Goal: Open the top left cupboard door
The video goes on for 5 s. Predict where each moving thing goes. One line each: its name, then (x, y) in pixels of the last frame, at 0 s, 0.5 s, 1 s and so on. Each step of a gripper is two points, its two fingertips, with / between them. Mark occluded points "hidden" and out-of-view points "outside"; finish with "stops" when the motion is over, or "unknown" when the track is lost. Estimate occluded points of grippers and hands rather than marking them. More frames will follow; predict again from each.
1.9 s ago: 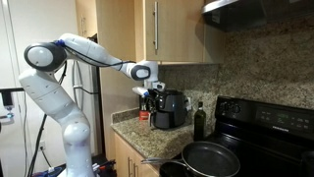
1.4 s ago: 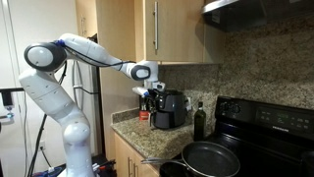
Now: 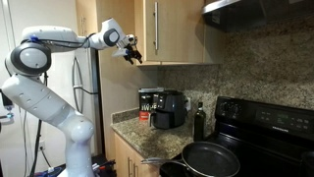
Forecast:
gripper: (142, 62)/(133, 64) (146, 62)/(138, 63) (153, 54)/(145, 54) (157, 52)/(149, 52) (156, 52)/(147, 50) (156, 53)/(146, 51) (156, 53)/(150, 52) (155, 53)/(154, 53) (154, 53)/(152, 53) (152, 53)/(150, 52) (150, 52)/(149, 52)

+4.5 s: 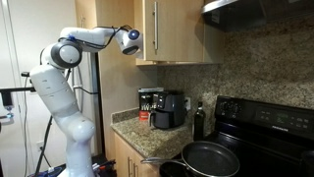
light wooden cupboard door: (147, 31) (146, 31) (146, 31) (143, 31) (140, 31) stops
gripper: (152, 53)/(150, 52) (150, 52)/(149, 52) (150, 52)/(149, 52) (149, 52)/(148, 52) (143, 52)/(142, 52) (133, 52)/(131, 51) (133, 52)/(132, 51) (132, 52)/(131, 51) (133, 52)/(131, 51) (136, 52)/(134, 52) (136, 52)/(135, 52)

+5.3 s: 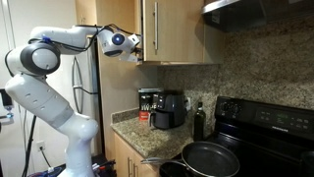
light wooden cupboard door: (139, 31) (138, 31) (137, 31) (140, 31) (145, 31) (148, 31) stops
gripper: (137, 52)/(135, 52) (137, 52)/(136, 52) (121, 51)/(119, 51) (102, 54)/(96, 54) (123, 47)/(112, 49) (124, 46)/(113, 47) (126, 47)/(115, 48) (143, 48)/(134, 47) (148, 49)/(140, 48) (154, 52)/(145, 49) (155, 51)/(146, 49)

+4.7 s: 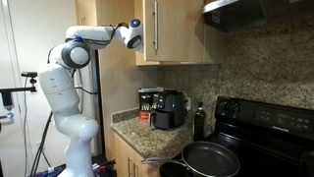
light wooden cupboard door: (148, 31) (148, 31) (148, 31) (148, 31) (146, 31) (144, 31) (142, 31) (138, 31) (131, 31) (128, 31) (129, 31)
gripper: (154, 51)/(145, 48) (156, 53)/(148, 50) (156, 54)/(147, 52) (156, 54)/(151, 53) (154, 52)/(152, 52) (150, 52)/(148, 52) (142, 51)/(141, 51) (136, 51)/(134, 51) (126, 51)/(124, 50) (118, 50)/(117, 50) (124, 43)/(122, 42)

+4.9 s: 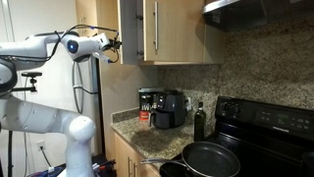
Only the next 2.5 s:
gripper: (121, 43)/(120, 43) (124, 43)/(120, 40) (134, 49)/(128, 40) (139, 53)/(133, 44) (133, 60)/(127, 52) (122, 63)/(116, 55)

